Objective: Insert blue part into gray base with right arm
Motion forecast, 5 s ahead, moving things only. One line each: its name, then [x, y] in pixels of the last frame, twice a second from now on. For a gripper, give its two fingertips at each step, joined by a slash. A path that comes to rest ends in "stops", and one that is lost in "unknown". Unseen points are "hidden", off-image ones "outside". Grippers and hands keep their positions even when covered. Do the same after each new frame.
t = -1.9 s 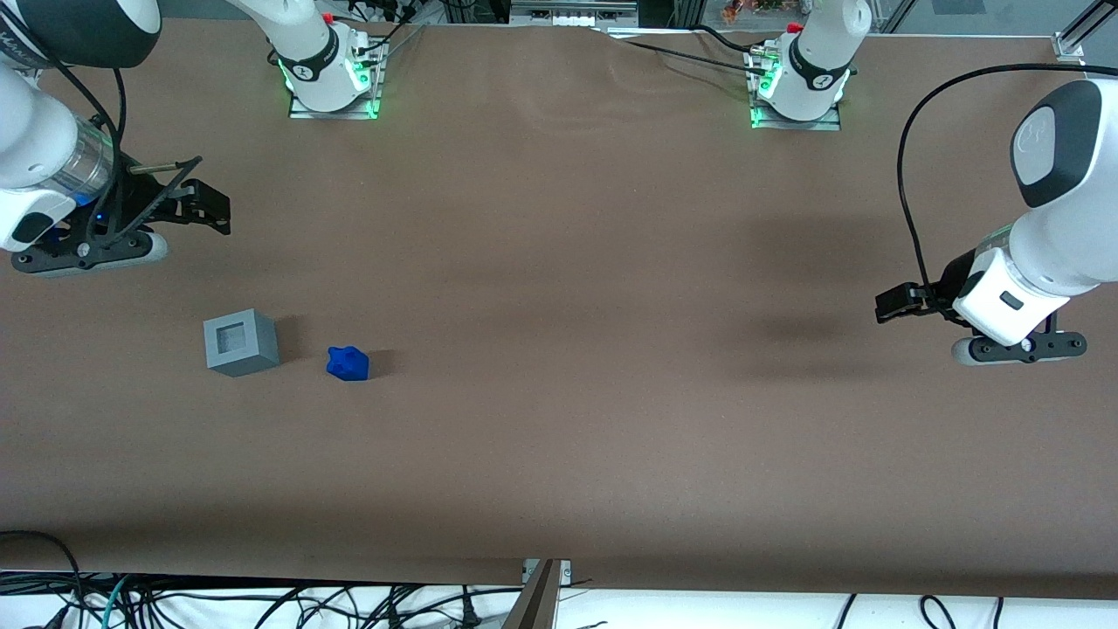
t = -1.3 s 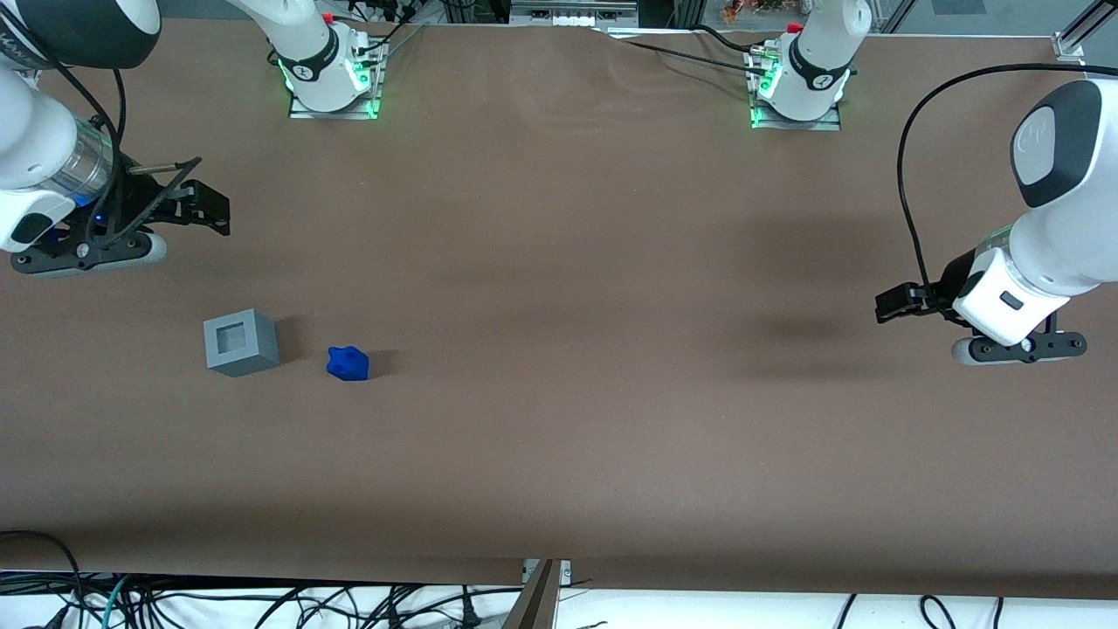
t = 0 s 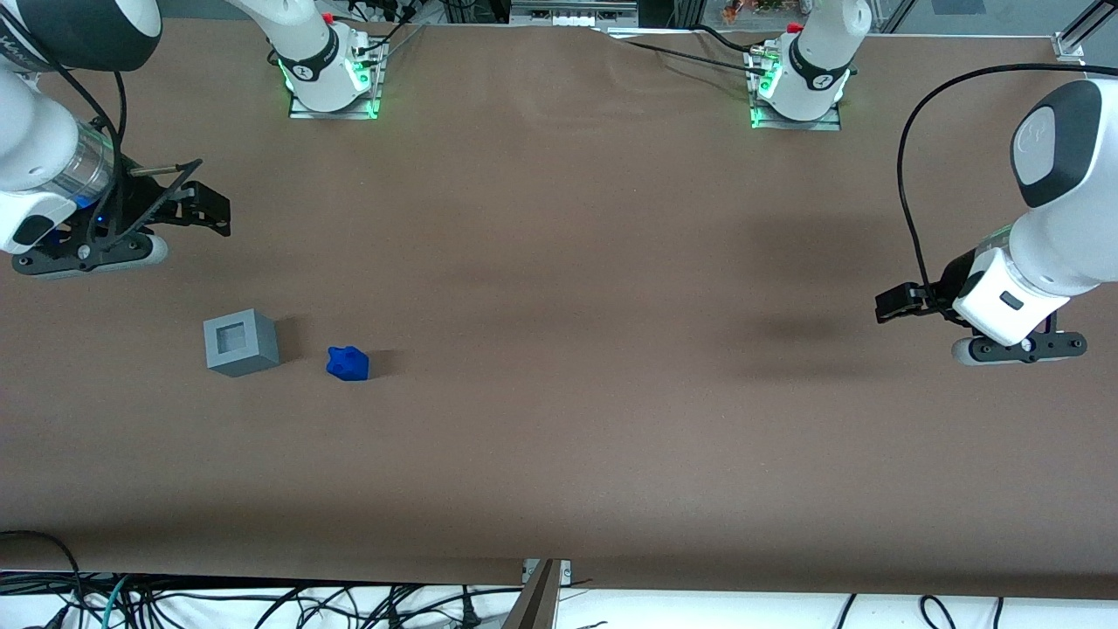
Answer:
gripper: [156, 241]/[224, 230] [161, 240]/[229, 229] [162, 241]/[230, 227] [162, 241]/[230, 227] [164, 242]/[231, 228] [164, 243]/[231, 228] [164, 243]/[230, 228] [164, 243]/[230, 228] [166, 248]/[232, 234] [227, 316]/[285, 311] [301, 346]/[352, 347]

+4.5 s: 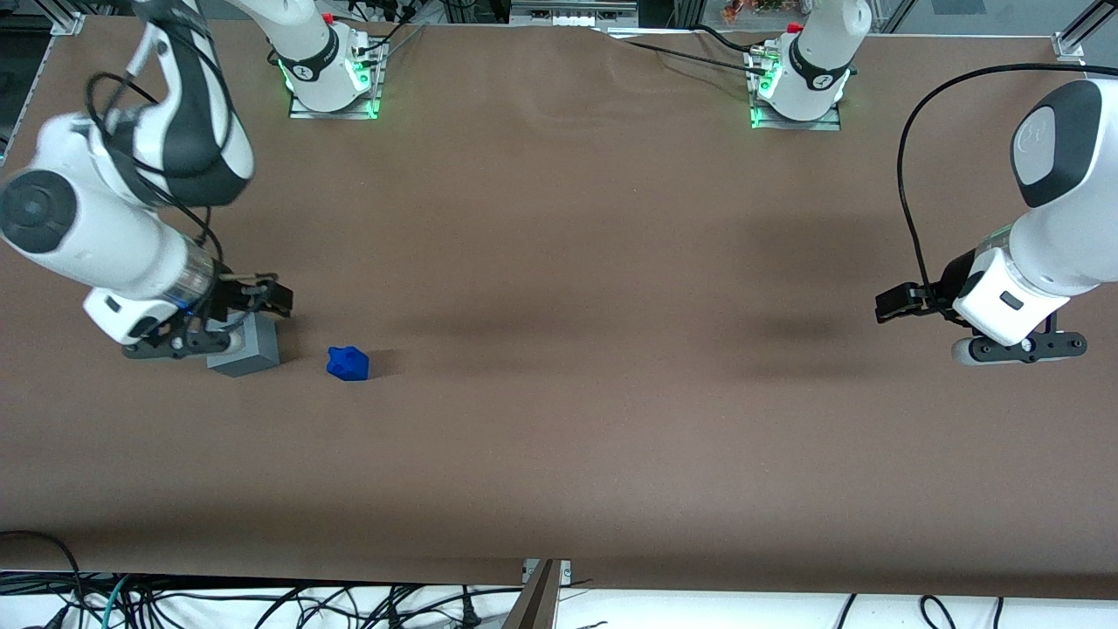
blue part: [348, 363] [348, 363] [348, 363] [348, 363] [348, 363] [347, 364] [343, 367] [265, 350] [211, 337] stops
gripper: [229, 317]/[287, 313] [302, 347]/[353, 348] [324, 355]/[371, 356] [327, 357]/[372, 356] [324, 361]/[365, 360] [330, 362]/[359, 361] [328, 366]/[353, 363] [248, 350]/[276, 342] [187, 335]/[216, 327] [194, 333]/[221, 326] [199, 335]/[226, 327]

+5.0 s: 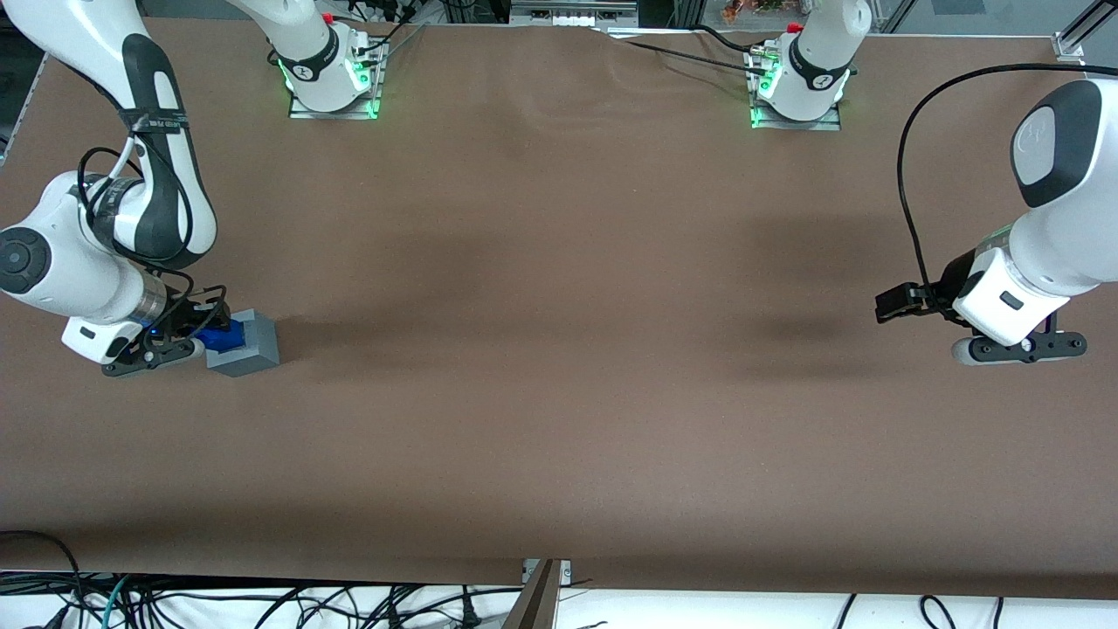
gripper: [199, 335]/[226, 327] [203, 335]/[229, 328] [205, 338]/[231, 332] [205, 338]/[232, 334] [207, 338]/[233, 339] [196, 348]/[244, 348] [174, 335]/[228, 330] [152, 280]/[212, 268] [179, 276]/[240, 263] [163, 256]/[225, 243] [136, 244]/[203, 231]

